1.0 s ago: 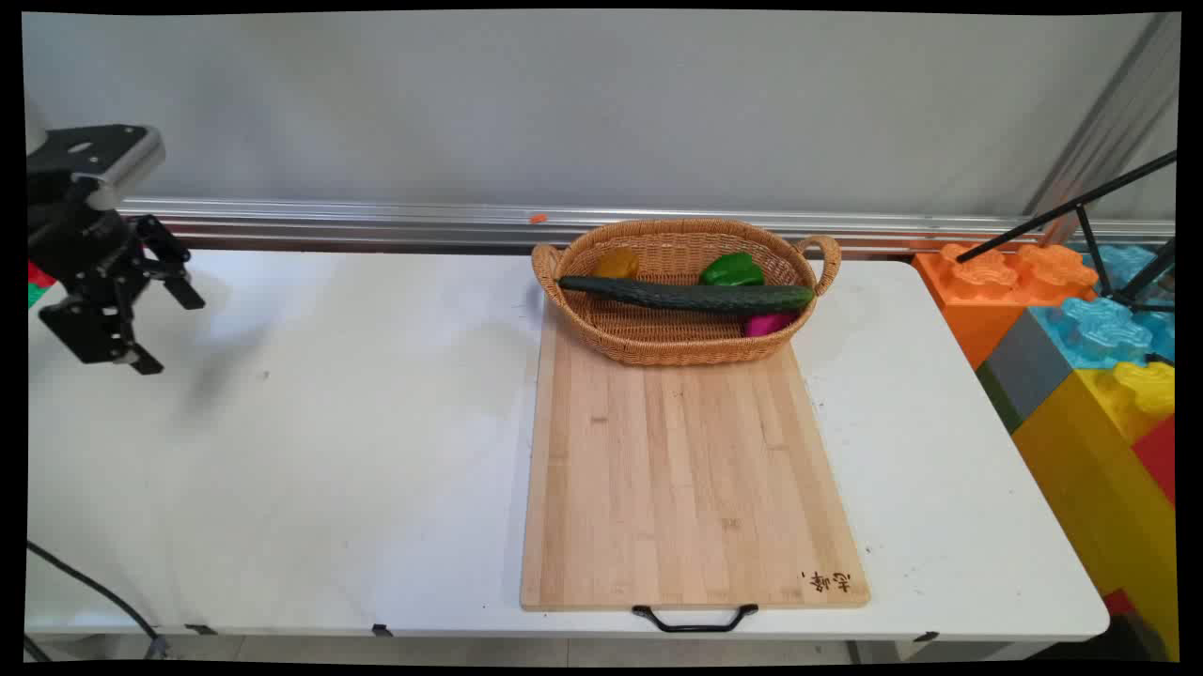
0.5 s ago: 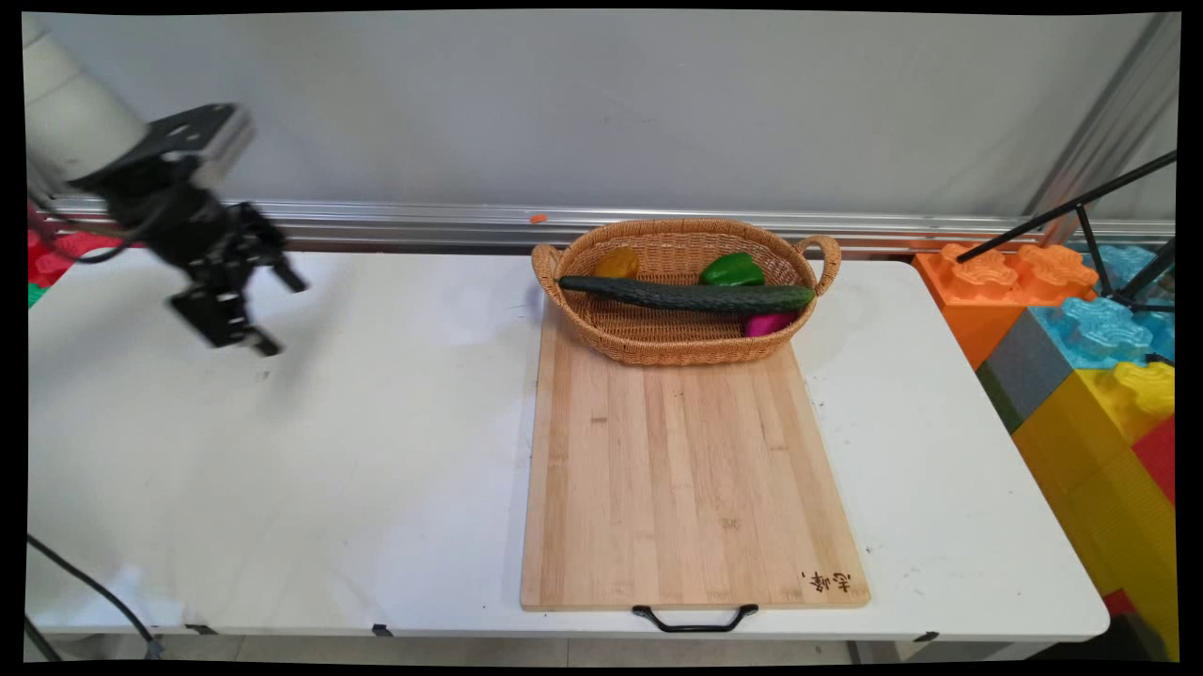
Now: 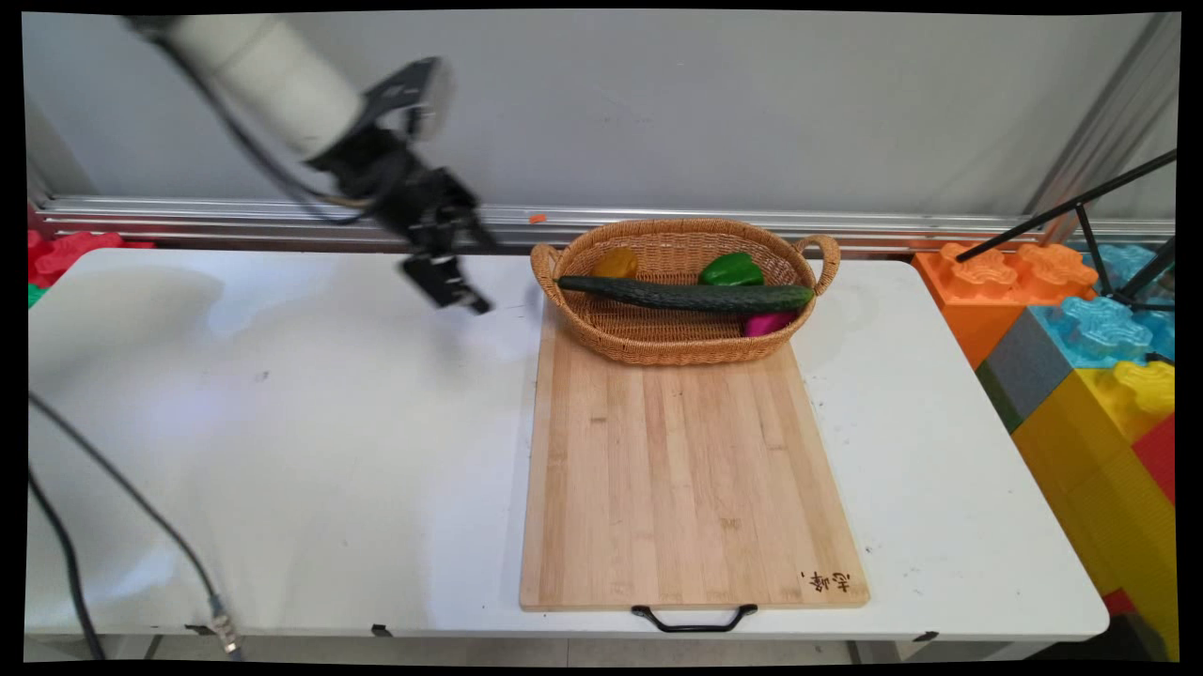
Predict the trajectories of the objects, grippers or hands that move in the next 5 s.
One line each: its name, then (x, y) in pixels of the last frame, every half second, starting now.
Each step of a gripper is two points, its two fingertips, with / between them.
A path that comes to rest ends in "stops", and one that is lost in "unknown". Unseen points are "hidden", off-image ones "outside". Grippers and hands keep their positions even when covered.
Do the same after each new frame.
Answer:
long green cucumber: (692, 297) (692, 297) (692, 297) (692, 295) (692, 293) (698, 278) (711, 266) (744, 289) (712, 357) (675, 392) (666, 419)
robot gripper: (485, 308)/(496, 248) (556, 308)/(565, 251) (627, 308)/(634, 254) (658, 312)/(663, 266) (662, 319)/(666, 283) (669, 317)/(673, 278) (676, 311)/(681, 271) (698, 336)/(703, 295) (675, 407)/(679, 364) (654, 443)/(657, 399) (646, 462)/(650, 421)

